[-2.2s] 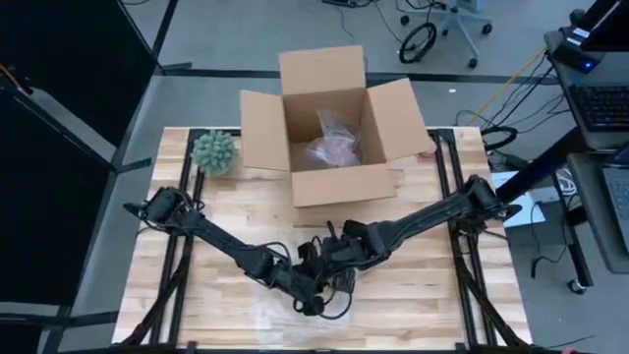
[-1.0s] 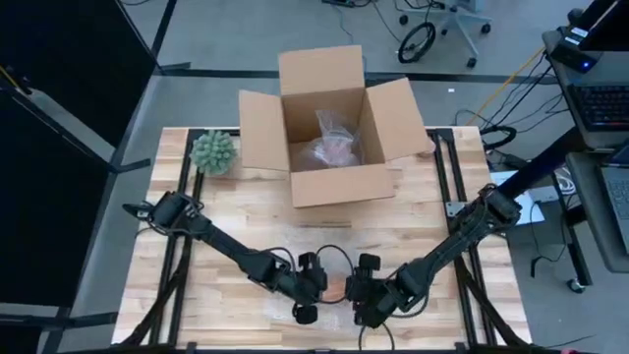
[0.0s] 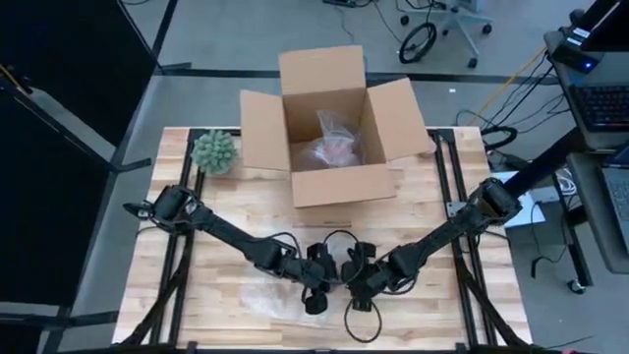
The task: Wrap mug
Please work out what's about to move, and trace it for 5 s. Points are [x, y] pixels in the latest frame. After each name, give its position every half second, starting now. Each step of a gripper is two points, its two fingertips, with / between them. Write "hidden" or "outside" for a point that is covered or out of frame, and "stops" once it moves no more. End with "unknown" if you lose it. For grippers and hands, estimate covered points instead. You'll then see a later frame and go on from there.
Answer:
orange mug: [338, 276] [337, 275] [336, 275] [336, 275] [336, 275] hidden hidden hidden [329, 274] [325, 273] [322, 272]
clear bubble wrap sheet: [298, 274] [297, 273] [296, 273] [297, 272] [297, 271] [297, 271] [296, 270] [296, 269] [291, 268] [285, 266] [282, 265]
left gripper: [337, 282]/[337, 277] [335, 281]/[335, 276] [331, 281]/[331, 274] [325, 283]/[325, 271] [321, 282]/[321, 269] [319, 280]/[319, 268] [318, 278]/[318, 268] [316, 276]/[317, 268] [307, 275]/[308, 265] [299, 274]/[299, 262] [293, 275]/[293, 260]
right gripper: [344, 284]/[344, 277] [346, 286]/[347, 273] [340, 287]/[340, 277] [339, 285]/[339, 278] [336, 283]/[336, 277] [334, 281]/[334, 275] [331, 280]/[331, 274] [329, 278]/[329, 272] [326, 277]/[326, 271] [321, 275]/[320, 269] [318, 274]/[317, 268]

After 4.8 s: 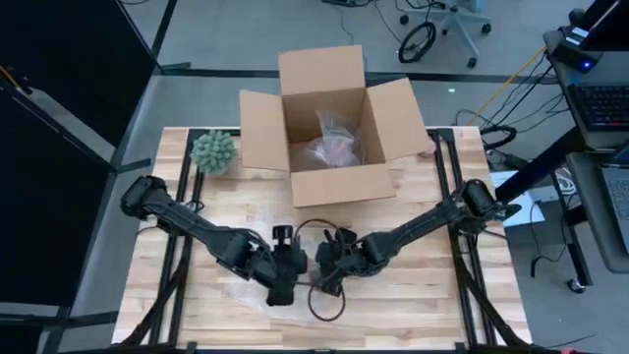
clear bubble wrap sheet: [281, 265] [283, 265] [284, 265] [286, 264] [288, 264] [288, 264] [288, 264] [289, 264] [291, 269] stops
left gripper: [294, 274]/[294, 261] [293, 275]/[293, 260] [295, 277]/[295, 261] [309, 283]/[308, 267] [319, 276]/[318, 265] [322, 272]/[322, 267] [322, 272]/[322, 267] [322, 272]/[322, 267] [325, 275]/[325, 270] stops

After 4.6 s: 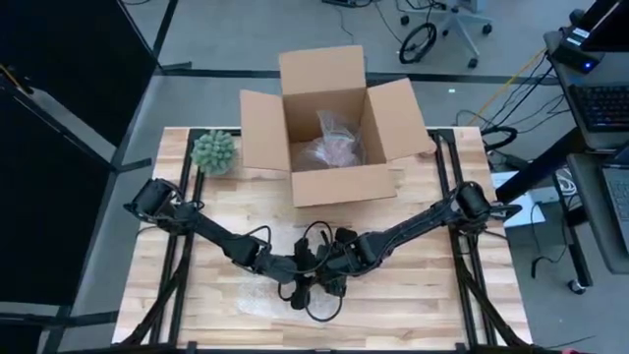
left gripper: [327, 275]/[327, 270] [328, 275]/[328, 270] [328, 275]/[328, 270] [328, 275]/[328, 270] [328, 275]/[328, 270] [329, 279]/[329, 271] [329, 281]/[329, 272] [329, 281]/[329, 272] [329, 281]/[329, 272] [305, 280]/[306, 270] [281, 279]/[282, 268]
right gripper: [322, 275]/[321, 269] [324, 275]/[323, 269] [326, 274]/[324, 268] [327, 271]/[324, 265] [323, 273]/[321, 267] [327, 273]/[324, 266] [330, 277]/[328, 268] [333, 288]/[331, 275] [336, 299]/[334, 282] [345, 296]/[345, 279] [354, 294]/[356, 276]

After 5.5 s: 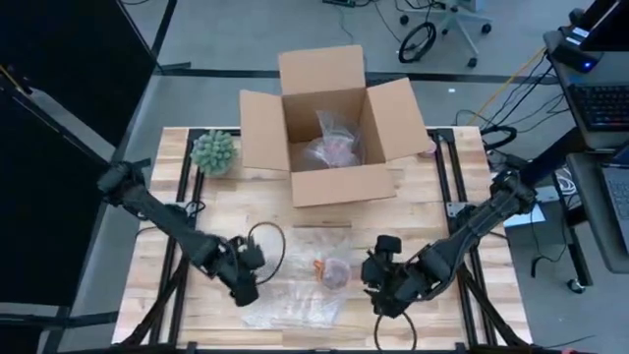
clear bubble wrap sheet: [298, 276] [298, 276] [299, 276] [306, 276] [319, 275] [328, 272] [330, 274] [330, 277] [332, 277] stops
left gripper: [258, 278]/[258, 265] [248, 281]/[246, 270] [254, 274]/[252, 271] [268, 274]/[266, 271] [304, 268]/[303, 265] [327, 266]/[327, 264] [336, 273]/[336, 268] [341, 278]/[338, 267] [344, 279]/[341, 265] stops
right gripper: [364, 291]/[367, 272] [366, 296]/[370, 274] [365, 294]/[369, 272] [363, 293]/[368, 269] [358, 292]/[363, 265] [357, 290]/[361, 264] [355, 291]/[359, 264] [342, 277]/[347, 252] [341, 274]/[344, 255] [340, 276]/[341, 261] [336, 277]/[335, 264]

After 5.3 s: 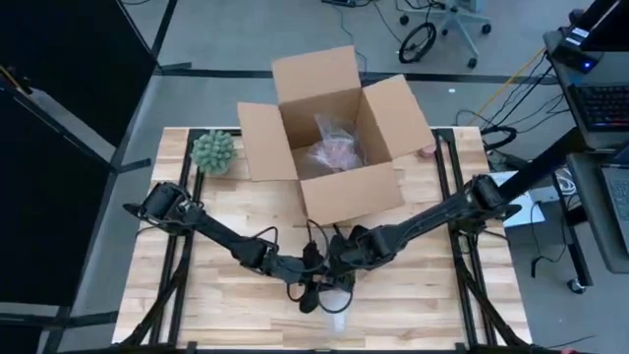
clear bubble wrap sheet: [337, 278] [339, 278] [341, 279] [343, 280] [346, 282] stops
left gripper: [343, 284]/[343, 271] [339, 285]/[339, 271] [331, 277]/[329, 264] [326, 270]/[323, 259] [330, 275]/[327, 263] [328, 277]/[326, 265] [333, 280]/[331, 268] [338, 283]/[337, 272] stops
right gripper: [333, 278]/[331, 265] [334, 280]/[332, 273] [334, 281]/[332, 275] [335, 281]/[333, 275] [339, 280]/[337, 273] [340, 281]/[338, 275] [340, 282]/[338, 276] [341, 281]/[339, 276] [342, 279]/[339, 272] [339, 284]/[336, 275] [336, 292]/[334, 282]

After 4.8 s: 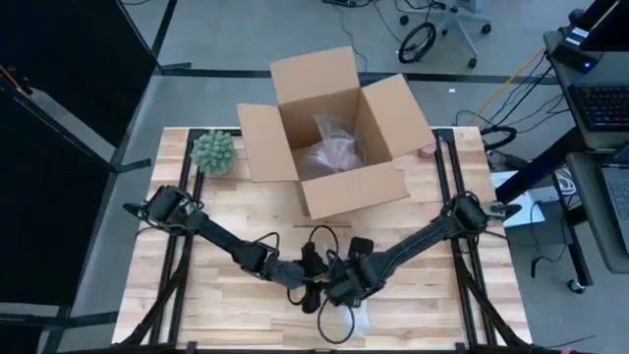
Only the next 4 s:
left gripper: [338, 284]/[337, 272] [338, 285]/[337, 273] [338, 285]/[337, 273] [338, 285]/[337, 273] [338, 285]/[337, 273] [337, 287]/[336, 273] [329, 307]/[331, 293] [340, 321]/[343, 308] [342, 318]/[343, 308]

